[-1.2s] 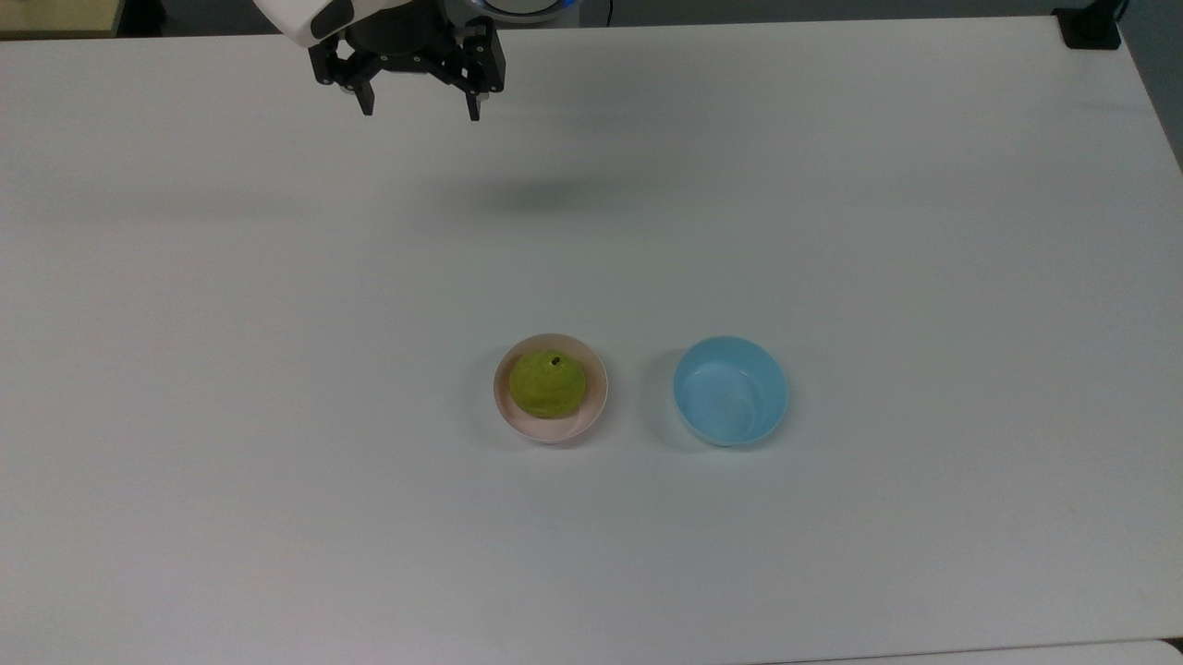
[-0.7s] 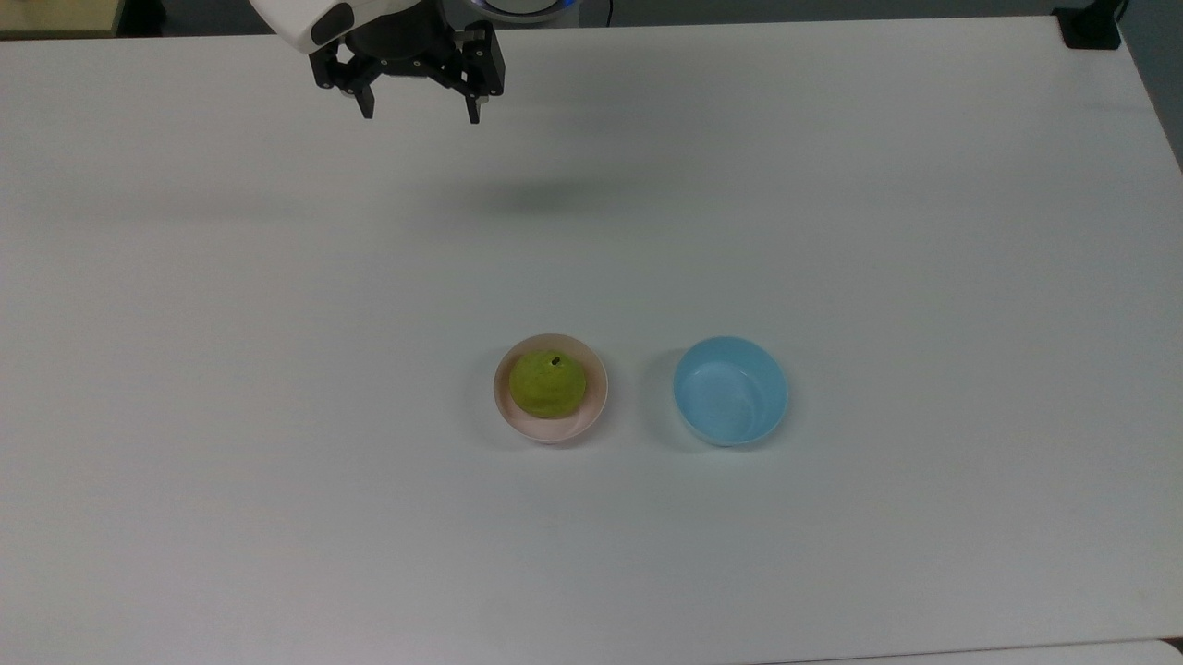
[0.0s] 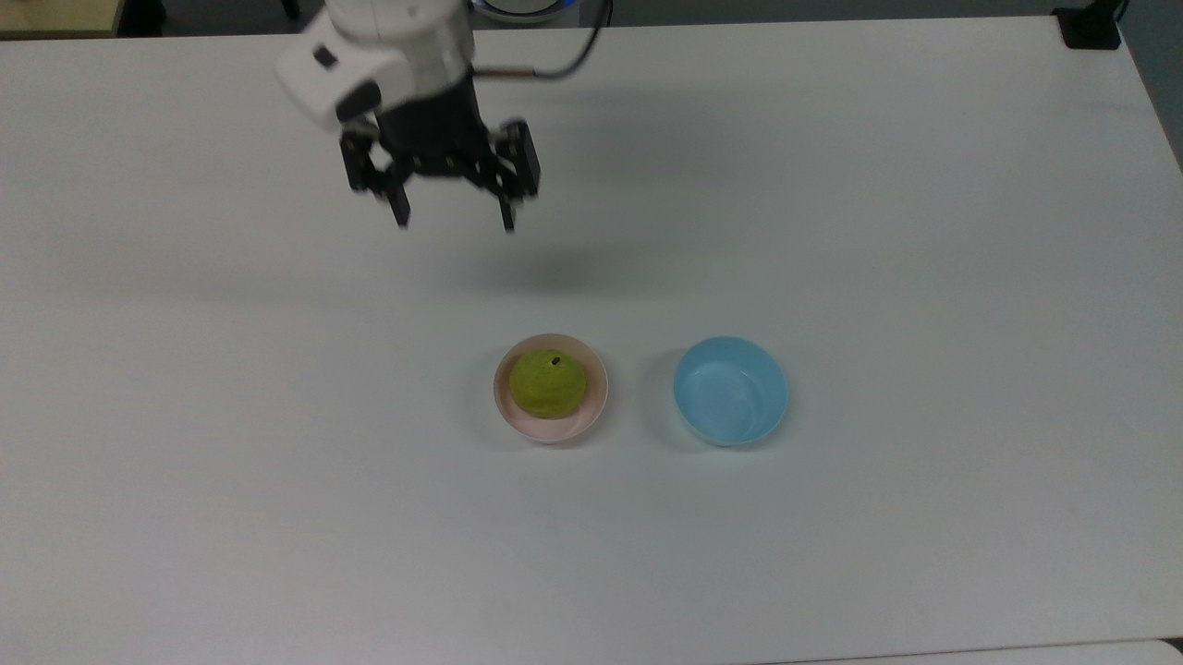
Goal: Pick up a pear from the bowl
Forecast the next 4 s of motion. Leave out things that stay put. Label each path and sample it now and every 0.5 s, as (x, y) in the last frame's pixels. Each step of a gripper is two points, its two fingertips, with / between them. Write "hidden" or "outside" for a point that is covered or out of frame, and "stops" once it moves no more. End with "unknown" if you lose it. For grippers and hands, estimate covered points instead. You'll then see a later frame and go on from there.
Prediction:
green pear: (549, 384) (549, 384) (549, 384) (549, 384) (548, 379) (543, 335) (538, 221) (536, 229) (534, 236)
gripper: (409, 216)/(505, 219) (515, 356)/(603, 357) (519, 367)/(594, 367) (518, 374)/(583, 372) (520, 376)/(580, 373) (512, 332)/(577, 329) (510, 215)/(570, 204) (511, 229)/(566, 218) (498, 227)/(575, 212)

